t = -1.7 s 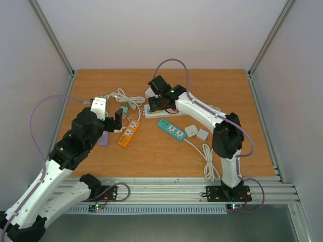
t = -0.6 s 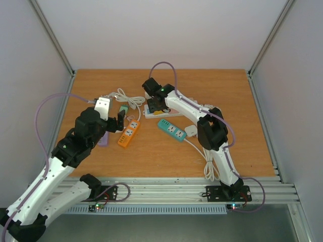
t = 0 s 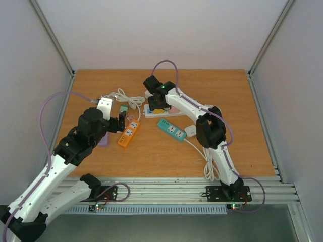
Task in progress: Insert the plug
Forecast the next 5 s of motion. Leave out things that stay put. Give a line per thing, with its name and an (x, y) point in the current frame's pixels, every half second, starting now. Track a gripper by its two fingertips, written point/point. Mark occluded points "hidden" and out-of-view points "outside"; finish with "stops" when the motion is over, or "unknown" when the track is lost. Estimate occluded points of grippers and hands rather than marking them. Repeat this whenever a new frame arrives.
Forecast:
large white charger: hidden hidden hidden hidden hidden (202, 135) (202, 135) (202, 135) (200, 133) (188, 126) (177, 119)
robot's left gripper: (103, 107)/(125, 112) (103, 107)/(125, 112) (104, 107)/(125, 112) (103, 107)/(125, 112) (103, 107)/(124, 112) (106, 109)/(127, 114) (116, 117)/(134, 120) (122, 120)/(138, 122) (123, 120)/(140, 121) (134, 113)/(150, 116) (153, 111)/(166, 117)
robot's right gripper: (153, 108)/(162, 103) (152, 108)/(162, 103) (152, 109)/(162, 105) (151, 110)/(163, 103) (153, 100)/(167, 92) (188, 124)/(205, 120) (194, 127)/(210, 128) (196, 131)/(209, 132) (197, 130)/(206, 131) (184, 122)/(192, 124) (173, 112)/(179, 114)

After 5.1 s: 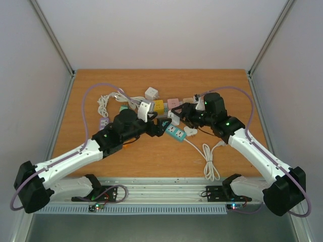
large white charger: (174, 117) (168, 117) (166, 118) (158, 115) hidden hidden hidden hidden hidden hidden hidden
robot's left gripper: (157, 112)/(171, 119) (160, 116)/(171, 118) (162, 117)/(166, 117) (154, 113)/(159, 114) (151, 98)/(156, 98) (154, 100)/(159, 99) stops
robot's right gripper: (171, 113)/(177, 115) (164, 112)/(171, 113) (162, 111)/(169, 111) (168, 116)/(179, 116) (180, 120)/(195, 119) (184, 122)/(199, 120) stops

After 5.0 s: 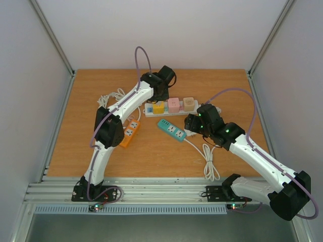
small white charger: hidden hidden (118, 129) (118, 129) hidden hidden hidden hidden hidden (135, 115) hidden
robot's left gripper: (155, 98)/(160, 98) (155, 97)/(160, 97) (148, 97)/(161, 98) (133, 104)/(148, 104) (113, 130)/(124, 126) (114, 129)/(124, 124) (113, 129)/(125, 125) (114, 124)/(122, 121) (121, 122)/(129, 118) (133, 120)/(138, 117) (134, 122)/(138, 118)
robot's right gripper: (183, 123)/(199, 121) (184, 124)/(199, 122) (184, 123)/(200, 121) (179, 121)/(194, 117) (159, 133)/(172, 126) (158, 135)/(170, 128) (157, 135)/(170, 127) (157, 134)/(170, 127) (149, 130)/(161, 124) (135, 119)/(146, 116) (133, 115)/(145, 113)

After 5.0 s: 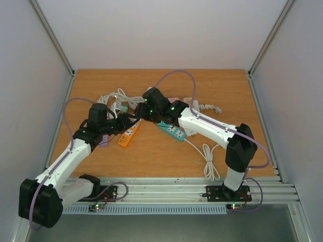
orange power strip: (129, 133) (129, 133) (129, 133) (129, 133) (133, 134) (137, 135) stops
robot's left gripper: (134, 122)/(138, 118) (133, 124)/(139, 119) (117, 127)/(128, 121) (118, 137)/(130, 130) (125, 142)/(135, 136) (130, 141)/(137, 136) (125, 138)/(132, 133) (118, 137)/(126, 131) (117, 137)/(125, 132) (115, 138)/(124, 132) (110, 137)/(121, 131)
robot's right gripper: (133, 115)/(145, 113) (135, 116)/(140, 116) (141, 116)/(146, 115) (141, 120)/(146, 119) (138, 117)/(142, 116) (137, 119)/(141, 117) (138, 119)/(143, 117) (137, 118)/(142, 117) (137, 118)/(142, 117) (139, 121)/(144, 120) (138, 122)/(142, 120)

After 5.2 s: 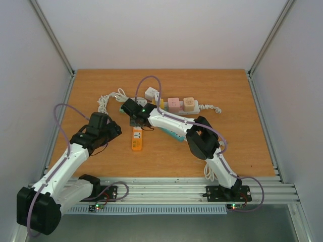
green plug adapter: (124, 109) (124, 109) (124, 109) hidden (124, 109) hidden hidden (144, 108) (147, 110) (148, 109) (148, 105)
robot's left gripper: (108, 135)/(119, 128) (108, 127)/(120, 119) (116, 113)/(129, 108) (115, 112)/(127, 110) (118, 110)/(127, 109) (121, 111)/(128, 111) (133, 106)/(140, 105) (141, 109)/(147, 112) (146, 108)/(151, 114) (147, 110)/(151, 116) (138, 99)/(148, 106)
robot's right gripper: (135, 122)/(140, 120) (131, 122)/(145, 114) (150, 129)/(163, 122) (156, 134)/(167, 128) (154, 133)/(165, 127) (156, 133)/(166, 127) (158, 123)/(167, 119) (148, 112)/(157, 109) (148, 115)/(155, 113) (148, 113)/(151, 111) (150, 106)/(153, 104)

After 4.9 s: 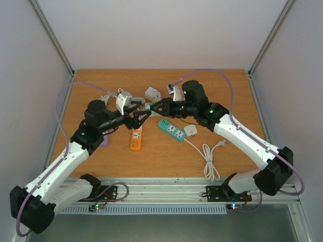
green plug adapter: (149, 107) (146, 98) (144, 96) (140, 95) (128, 96) (116, 113) (105, 125) (102, 120) stops
robot's left gripper: (141, 102)/(150, 111) (138, 96)/(140, 94) (143, 95)/(141, 93) (142, 96)/(142, 95) (126, 96)/(129, 95) (106, 120)/(111, 119) (104, 124)/(109, 123) (100, 119)/(105, 118) stops
robot's right gripper: (150, 110)/(153, 108) (148, 100)/(149, 98) (146, 97)/(147, 96) (145, 97)/(147, 95) (159, 102)/(167, 100) (168, 108)/(178, 105) (169, 110)/(179, 107) (171, 111)/(182, 108) stops

